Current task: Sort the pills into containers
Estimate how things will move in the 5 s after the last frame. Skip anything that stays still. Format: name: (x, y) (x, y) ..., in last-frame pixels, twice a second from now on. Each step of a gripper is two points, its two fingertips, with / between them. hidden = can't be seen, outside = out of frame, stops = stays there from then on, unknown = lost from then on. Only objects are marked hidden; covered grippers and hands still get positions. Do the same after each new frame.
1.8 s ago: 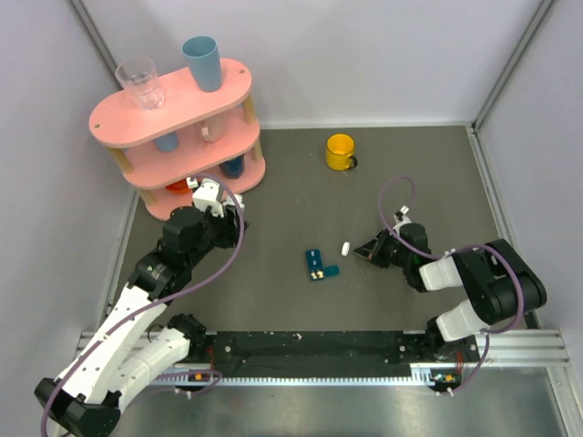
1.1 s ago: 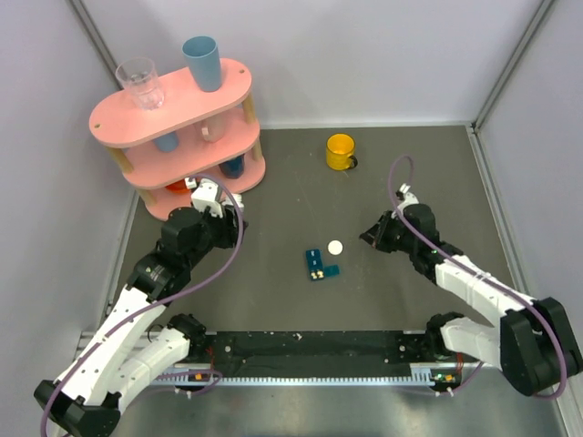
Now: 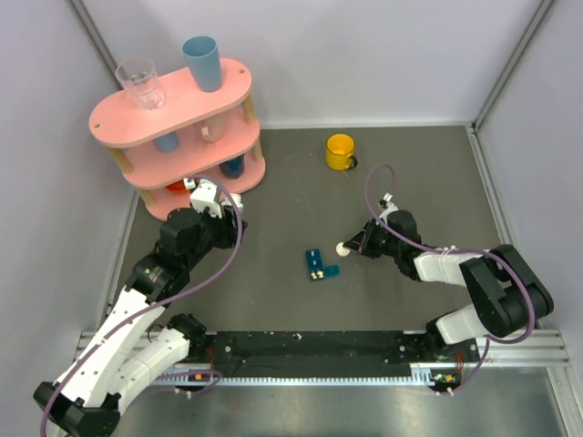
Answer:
white bottle cap: (343, 249) (343, 249) (346, 250) (350, 253) (353, 254) stops
robot's right gripper: (344, 244)/(345, 244) (348, 247)/(348, 247) (350, 249)/(351, 249) (354, 243)/(354, 243) (359, 254)/(359, 254) (359, 255)/(359, 255) (361, 255)/(362, 255) (374, 248)/(388, 255) (346, 244)/(373, 242) (348, 255)/(373, 252) (347, 257)/(365, 254)

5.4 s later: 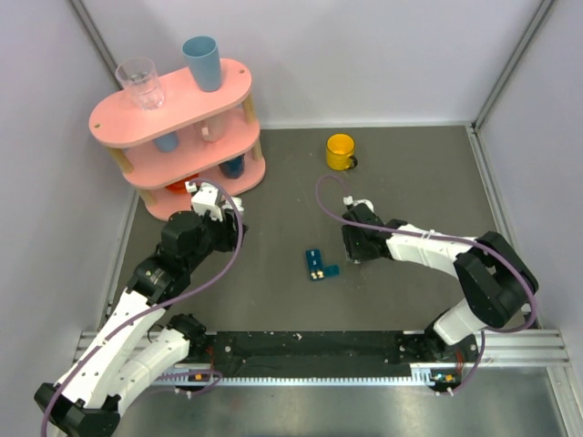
white bottle cap: (355, 256) (333, 250) (277, 234) (268, 238) (269, 239) (271, 240) (271, 240) (271, 240) (272, 238) (274, 235) (275, 241)
robot's left gripper: (228, 222)/(246, 225) (231, 223)/(249, 228) (246, 223)/(260, 233) (228, 220)/(245, 226) (221, 223)/(239, 228) stops
robot's right gripper: (350, 258)/(363, 255) (351, 246)/(354, 245) (355, 205)/(355, 205) (316, 219)/(335, 212) (281, 231)/(281, 231) (277, 236)/(277, 236) stops

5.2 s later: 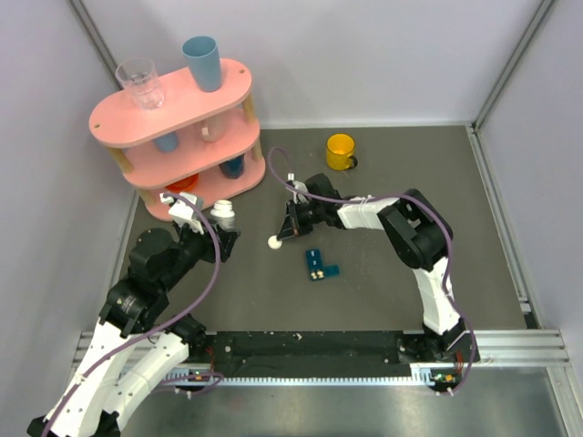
robot's right gripper: (277, 239)/(278, 239) (280, 240)/(280, 240) (281, 239)/(281, 239) (283, 235)/(283, 235) (285, 237)/(285, 237) (287, 238)/(287, 238) (290, 238)/(290, 238) (303, 235)/(303, 235) (292, 234)/(292, 234) (283, 233)/(283, 233) (282, 236)/(282, 236)

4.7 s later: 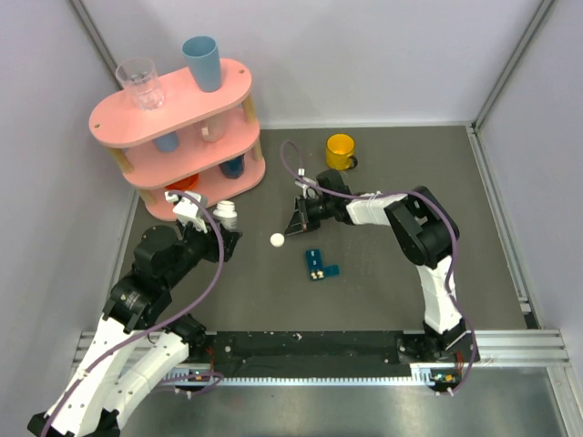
white bottle cap: (277, 239) (275, 240) (274, 240) (274, 240) (274, 240) (274, 240) (280, 237) (280, 239) (269, 243) (267, 258) (272, 280)
robot's right gripper: (284, 235)/(284, 235) (281, 235)/(281, 235) (285, 237)/(285, 237) (282, 238)/(282, 238) (276, 241)/(276, 241) (277, 239)/(277, 239) (282, 239)/(282, 239) (287, 239)/(287, 239) (296, 235)/(297, 235) (297, 231)/(297, 231) (286, 247)/(286, 247)

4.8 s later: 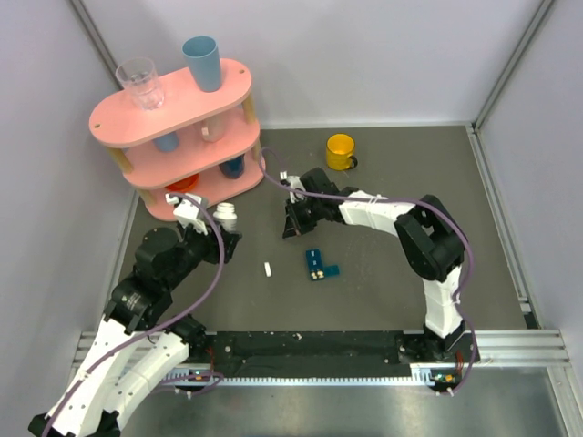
white bottle cap: (268, 269) (277, 294) (290, 306) (304, 316) (303, 315) (303, 314) (302, 314) (302, 314) (307, 314) (315, 313) (317, 309)
robot's left gripper: (222, 228)/(240, 233) (222, 229)/(239, 234) (221, 231)/(238, 235) (220, 235)/(237, 240) (221, 237)/(238, 241) (223, 237)/(240, 241) (223, 237)/(240, 242) (223, 237)/(240, 242) (223, 237)/(240, 242) (225, 238)/(241, 242) (230, 238)/(246, 242)
robot's right gripper: (284, 237)/(284, 237) (289, 279)/(289, 279) (300, 308)/(300, 308) (314, 337)/(314, 337) (311, 304)/(312, 304) (308, 299)/(308, 299) (306, 302)/(306, 302) (306, 310)/(306, 310) (307, 310)/(307, 310) (314, 312)/(314, 312) (324, 315)/(324, 315)

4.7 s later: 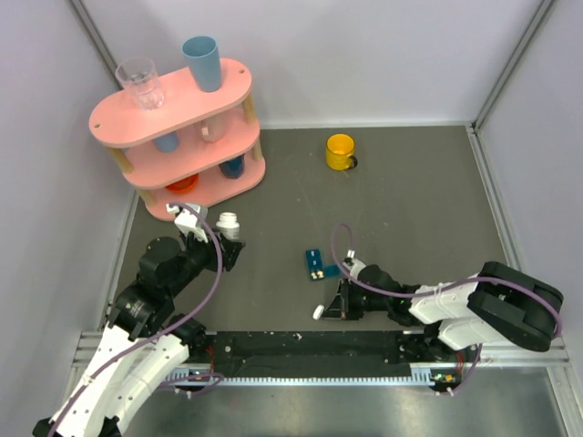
white bottle cap: (319, 312) (315, 306) (312, 301) (312, 301) (312, 301) (318, 302) (323, 303) stops
robot's left gripper: (227, 238)/(243, 241) (230, 239)/(246, 243) (231, 237)/(247, 241) (231, 237)/(247, 241) (231, 237)/(247, 241) (231, 237)/(247, 241) (231, 237)/(247, 241) (233, 241)/(249, 245) (233, 240)/(249, 244) (236, 246)/(251, 251) (235, 247)/(250, 251)
robot's right gripper: (322, 315)/(322, 315) (325, 313)/(326, 313) (325, 298)/(325, 298) (318, 299)/(318, 299) (317, 300)/(318, 300) (316, 299)/(316, 299) (322, 303)/(322, 304) (341, 298)/(341, 298) (334, 290)/(357, 285) (333, 294)/(356, 283) (323, 309)/(346, 291)

